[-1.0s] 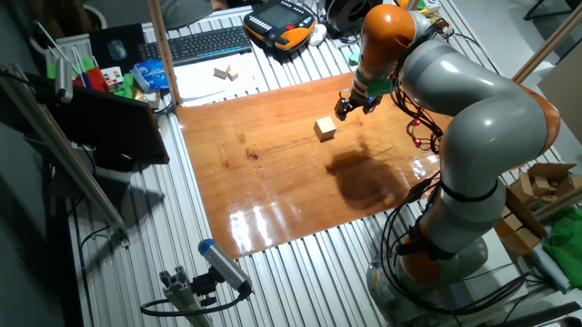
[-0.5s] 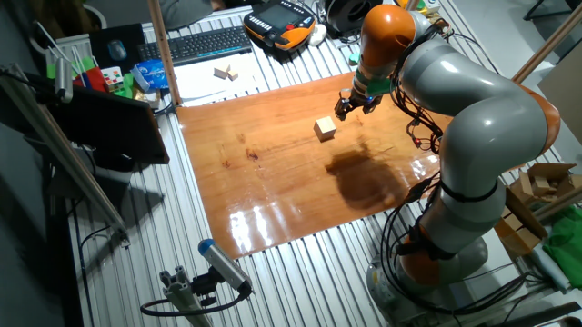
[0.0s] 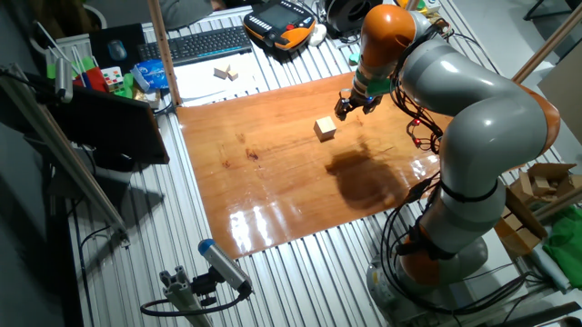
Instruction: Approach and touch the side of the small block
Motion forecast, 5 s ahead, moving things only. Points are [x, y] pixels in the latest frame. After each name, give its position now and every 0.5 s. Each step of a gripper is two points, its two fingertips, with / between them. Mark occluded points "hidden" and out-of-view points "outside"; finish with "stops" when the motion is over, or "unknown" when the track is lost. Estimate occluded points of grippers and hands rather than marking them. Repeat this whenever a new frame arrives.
gripper: [340, 118]/[363, 112] [344, 119]/[359, 114] [350, 119]/[354, 116] [352, 117]/[352, 117] [354, 116]/[354, 116] [353, 117]/[353, 117] [352, 117]/[352, 117] [353, 117]/[353, 117] [353, 116]/[353, 116] [347, 112]/[347, 112] [346, 109]/[346, 109]

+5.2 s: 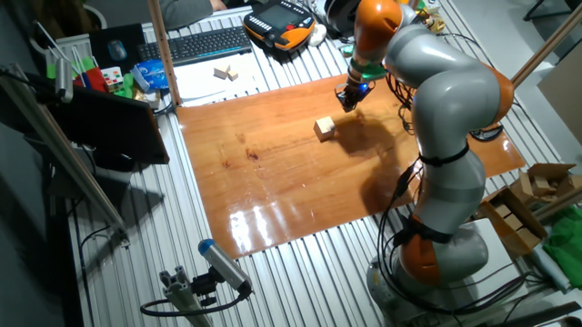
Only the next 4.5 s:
gripper: [346, 109]/[346, 109] [346, 108]/[346, 108] [346, 108]/[346, 108] [343, 108]/[343, 108] [340, 114]/[340, 114] [337, 118]/[337, 118] [335, 122]/[335, 122] [333, 123]/[333, 123] [333, 124]/[333, 124] [337, 120]/[337, 120]

